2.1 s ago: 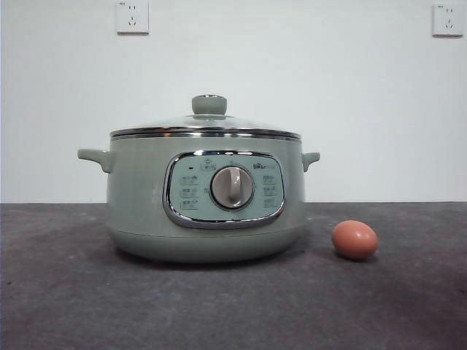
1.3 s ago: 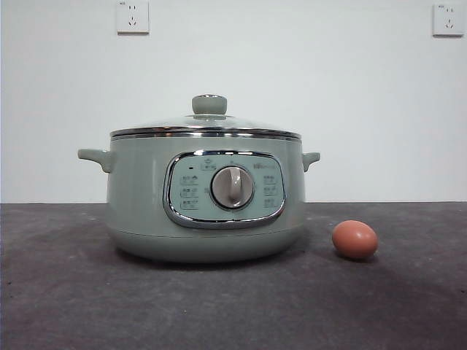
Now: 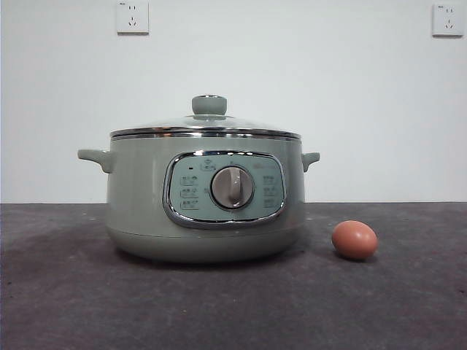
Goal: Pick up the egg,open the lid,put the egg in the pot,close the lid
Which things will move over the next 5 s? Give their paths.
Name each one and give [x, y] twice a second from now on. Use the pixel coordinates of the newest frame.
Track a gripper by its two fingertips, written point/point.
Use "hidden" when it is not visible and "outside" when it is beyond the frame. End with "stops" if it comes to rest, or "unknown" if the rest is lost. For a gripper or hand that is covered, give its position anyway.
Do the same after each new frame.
glass pot lid with green knob: [206, 123] [206, 123] [206, 123] [206, 123] [206, 123] [206, 123] [206, 123] [206, 123] [207, 104] [209, 76] hidden
left gripper: outside outside outside outside [127, 26]/[174, 0] [180, 92]/[226, 73] [192, 114]/[237, 104] [195, 117]/[234, 112] [196, 91]/[231, 88] [193, 58]/[231, 55] outside

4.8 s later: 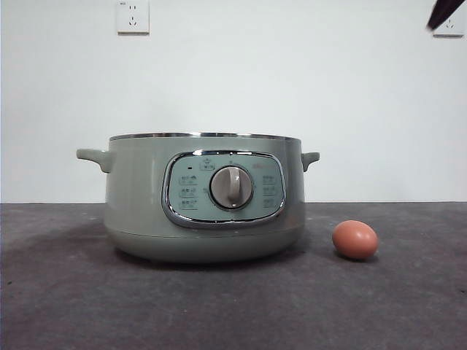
brown egg: [355, 240] [355, 240] [355, 240] [358, 240] [365, 161] [281, 68] hidden hidden hidden hidden hidden
right gripper: [429, 30]/[466, 45] [360, 145]/[414, 159] [331, 221]/[385, 230] [339, 240]/[380, 243] [348, 159]/[385, 162] [266, 64]/[297, 75] [209, 138]/[238, 149] [204, 176]/[233, 183] [206, 177]/[238, 182] [202, 125]/[247, 135] outside

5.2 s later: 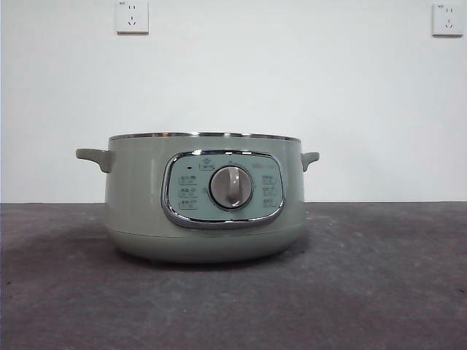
glass pot lid with green knob: hidden [139, 18] [194, 90] [209, 118] [207, 122] stops
left gripper: outside outside [183, 74]/[220, 70] [200, 107]/[234, 104] [198, 111]/[232, 109] [197, 113]/[231, 111] [196, 114]/[230, 112] [195, 114]/[230, 112] [193, 111]/[234, 105] [178, 69]/[215, 54] outside

